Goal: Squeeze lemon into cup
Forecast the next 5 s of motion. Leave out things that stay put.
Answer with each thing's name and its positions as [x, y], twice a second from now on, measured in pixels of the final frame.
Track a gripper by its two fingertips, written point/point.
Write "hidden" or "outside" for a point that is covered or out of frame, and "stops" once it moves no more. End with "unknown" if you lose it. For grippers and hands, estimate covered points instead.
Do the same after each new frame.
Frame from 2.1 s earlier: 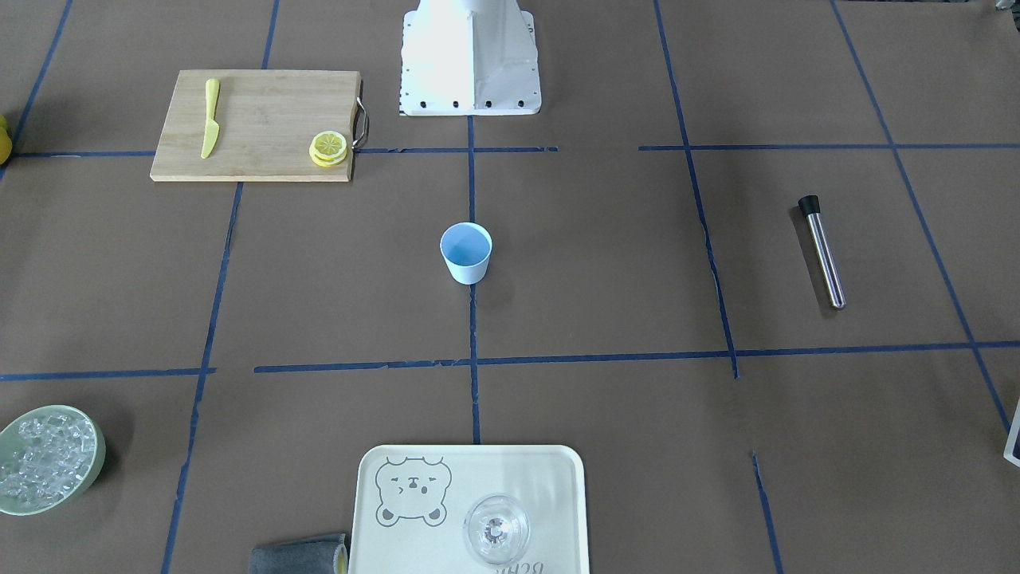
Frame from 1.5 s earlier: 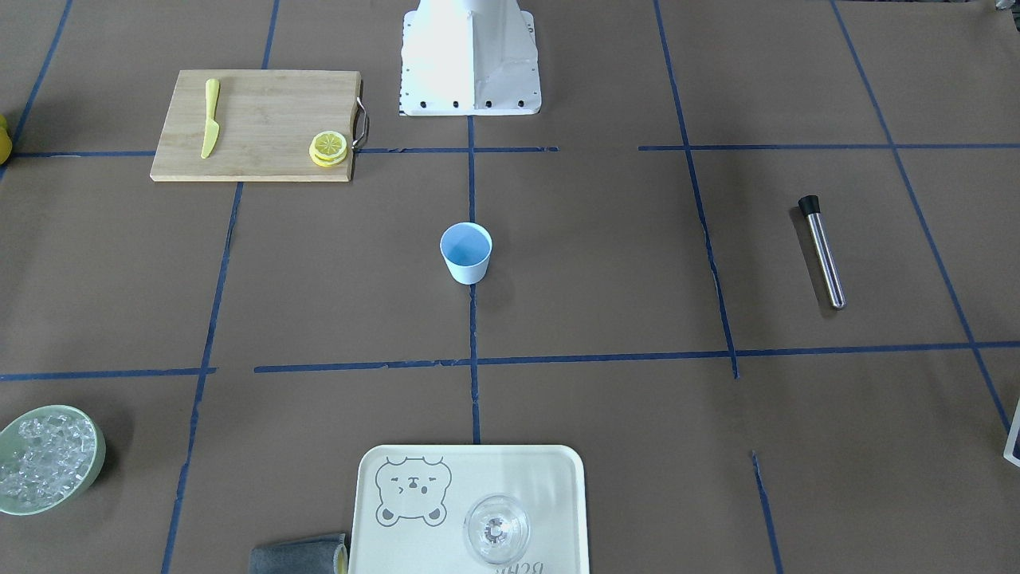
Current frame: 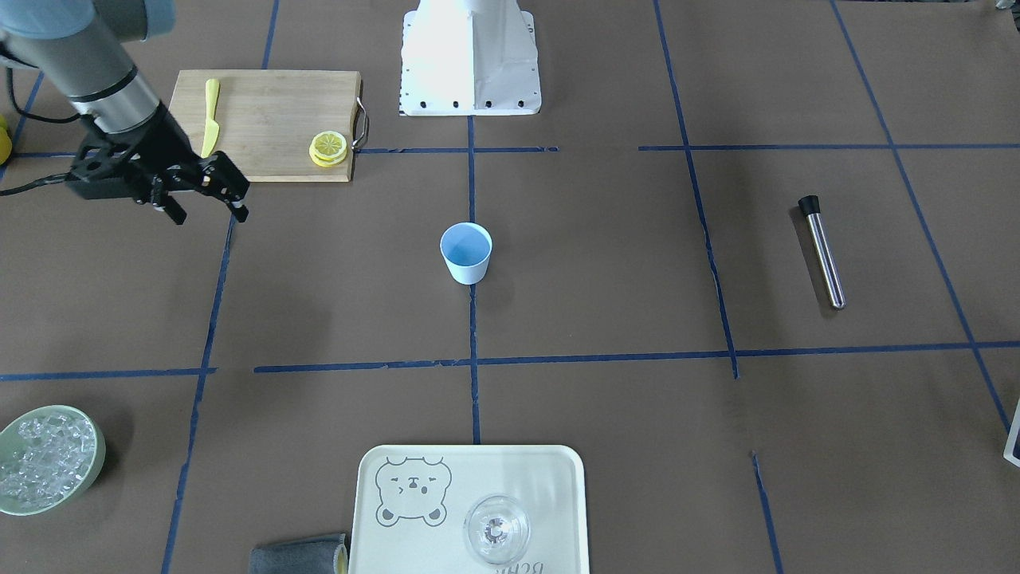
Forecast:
robot's right gripper: [242, 218]/[184, 221] [318, 172]/[265, 175] [341, 153]/[290, 157] [355, 143]/[304, 148] [354, 142]/[304, 147] [353, 144]/[303, 148] [353, 147]/[303, 151] [347, 153]/[297, 156] [355, 150]/[305, 154] [354, 150]/[307, 154] [350, 153]/[313, 156]

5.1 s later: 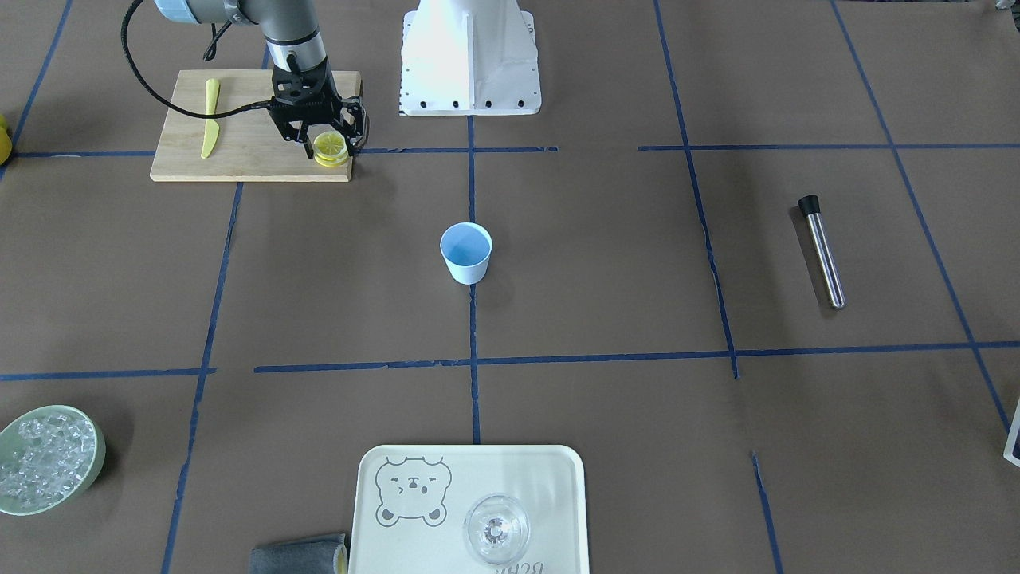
yellow lemon slice: [328, 145] [326, 147] [324, 148] [322, 148] [322, 148] [331, 145] [341, 143] [375, 166] [425, 204] [452, 224] [458, 235]
robot's right gripper: [348, 154]/[315, 157] [346, 154]/[312, 157] [342, 156]/[310, 158] [339, 157]/[310, 158] [328, 145]/[311, 146] [332, 138]/[311, 139] [345, 137]/[324, 138] [392, 156]/[369, 156] [440, 204]/[417, 203] [467, 224]/[440, 223] [485, 238]/[457, 237]

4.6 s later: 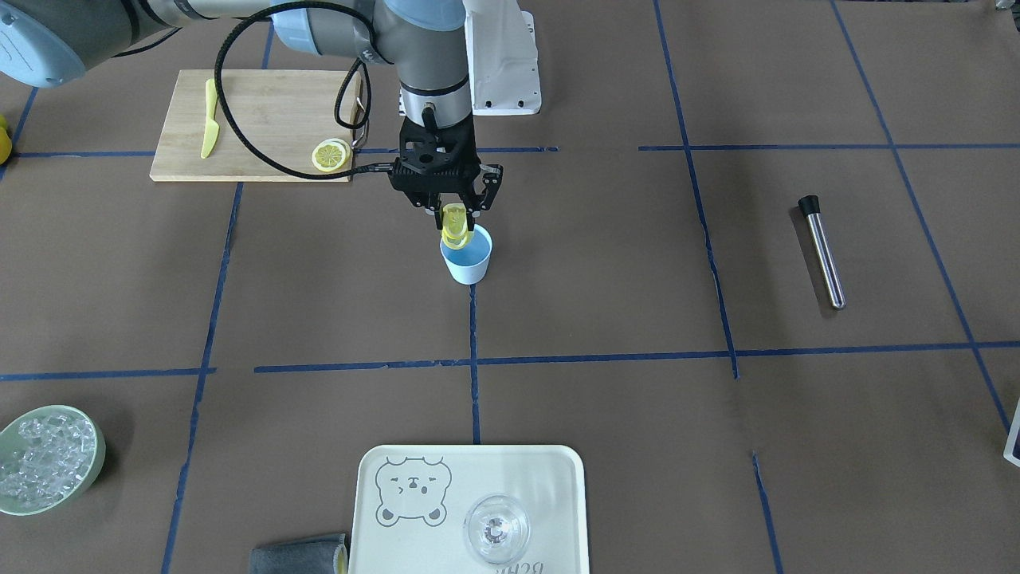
yellow lemon slice: [456, 226] [459, 236] [462, 246] [465, 256] stops
robot's left gripper: outside outside outside outside outside outside/[1006, 224] [1004, 233]/[936, 229] [918, 254]/[859, 247] [899, 273]/[845, 264] [879, 270]/[827, 264] [871, 270]/[820, 263]
robot's right gripper: [471, 227]/[444, 225] [485, 239]/[457, 238] [486, 240]/[451, 238] [497, 232]/[441, 230] [465, 234]/[404, 232] [338, 259]/[268, 262] [164, 280]/[85, 291] [60, 272]/outside [48, 269]/outside stops

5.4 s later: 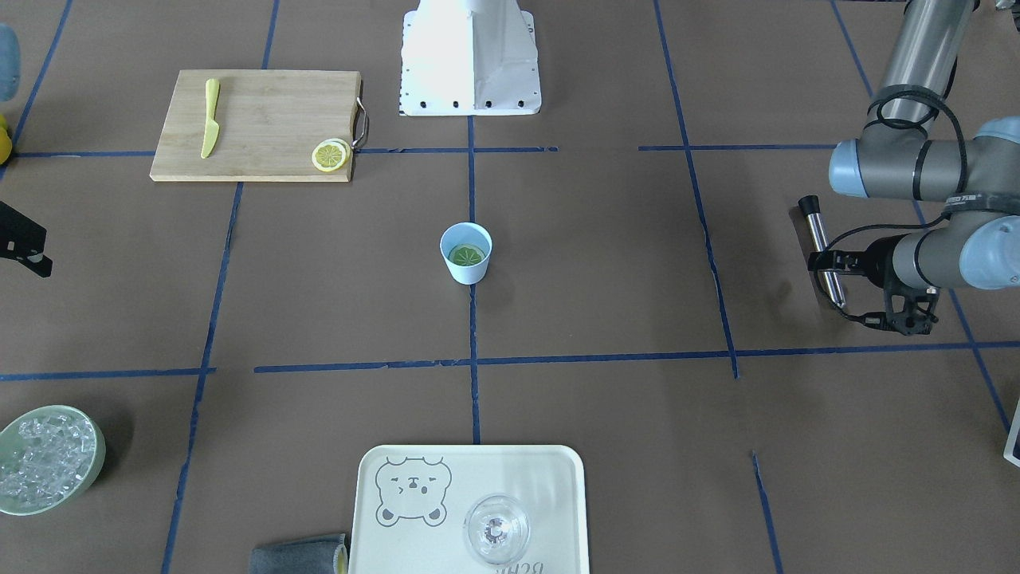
steel muddler with black tip: [822, 252] [822, 252] [822, 252] [826, 253] [832, 254] [838, 256] [807, 239] [732, 199] [657, 160] [595, 175] [534, 193]
robot's left gripper: [862, 271]/[812, 265] [856, 271]/[809, 266] [843, 269]/[814, 267] [839, 269]/[810, 266] [829, 267]/[814, 266] [847, 266]/[829, 263] [847, 268]/[823, 263] [767, 209]/[740, 199] [680, 172]/[654, 159] [583, 161]/[559, 148] [529, 176]/[507, 169]
robot's right gripper: [46, 268]/outside [47, 267]/outside [41, 266]/outside [41, 266]/outside [41, 265]/outside [42, 265]/outside [52, 258]/outside [55, 253]/outside [56, 251]/outside [5, 253]/outside outside

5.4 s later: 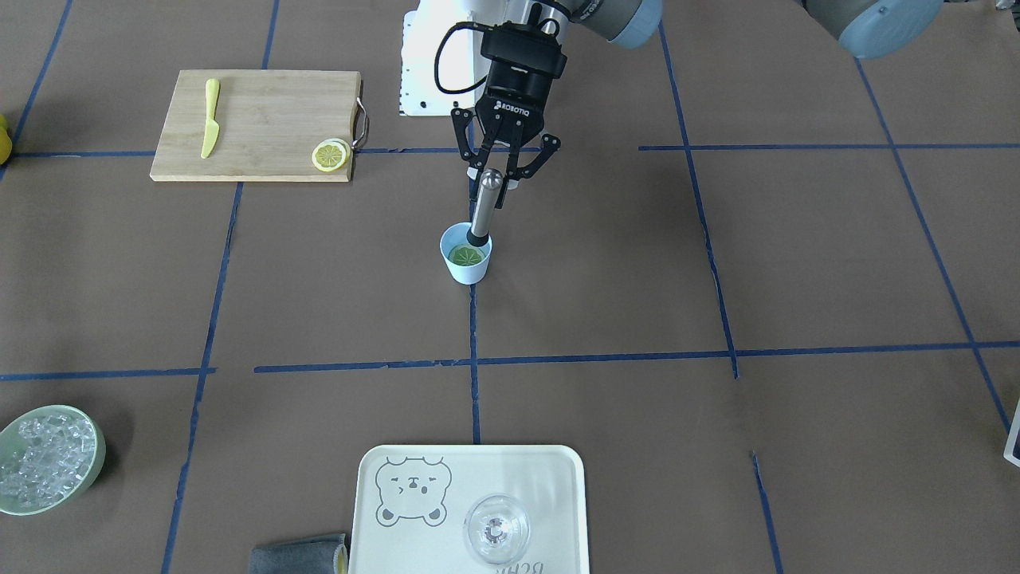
steel muddler with black tip: [484, 207] [475, 219] [468, 227] [466, 226] [468, 210] [471, 194] [554, 201] [667, 216] [735, 225] [760, 229] [784, 233]
robot's left gripper: [496, 209]/[475, 203] [488, 219]/[467, 214] [476, 234]/[456, 228] [471, 233]/[452, 227] [467, 223]/[448, 217] [466, 193]/[445, 184] [546, 225]/[527, 214] [683, 246]/[665, 238] [755, 231]/[738, 228] [785, 229]/[768, 227] [794, 247]/[777, 246]

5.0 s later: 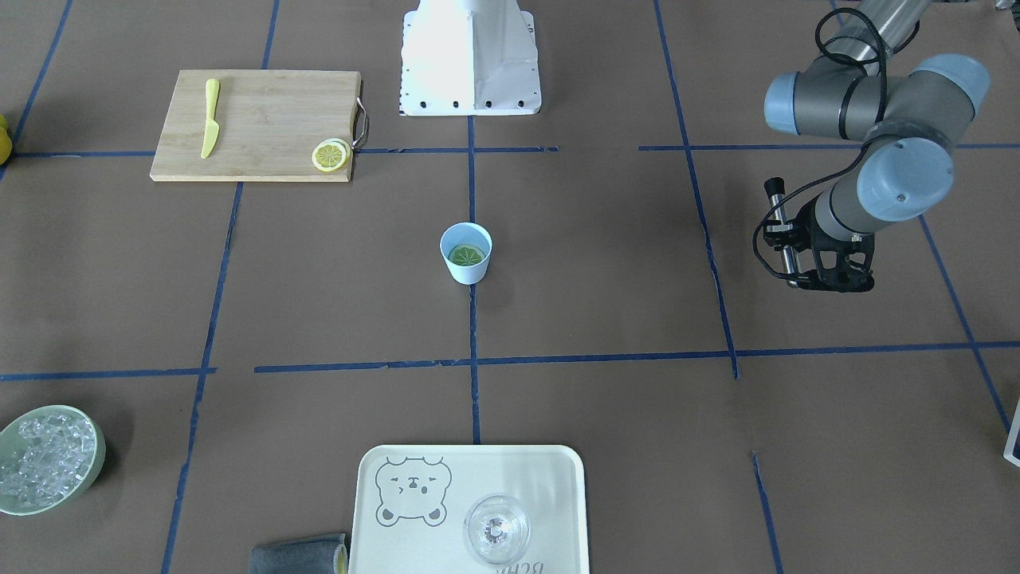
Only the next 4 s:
steel muddler with black tip: [784, 233] [788, 243] [790, 251] stops
robot's left gripper: [794, 247]/[777, 246] [803, 259]/[786, 261] [814, 273]/[781, 276] [881, 290]/[823, 294] [1011, 291]/[941, 285] outside outside outside outside

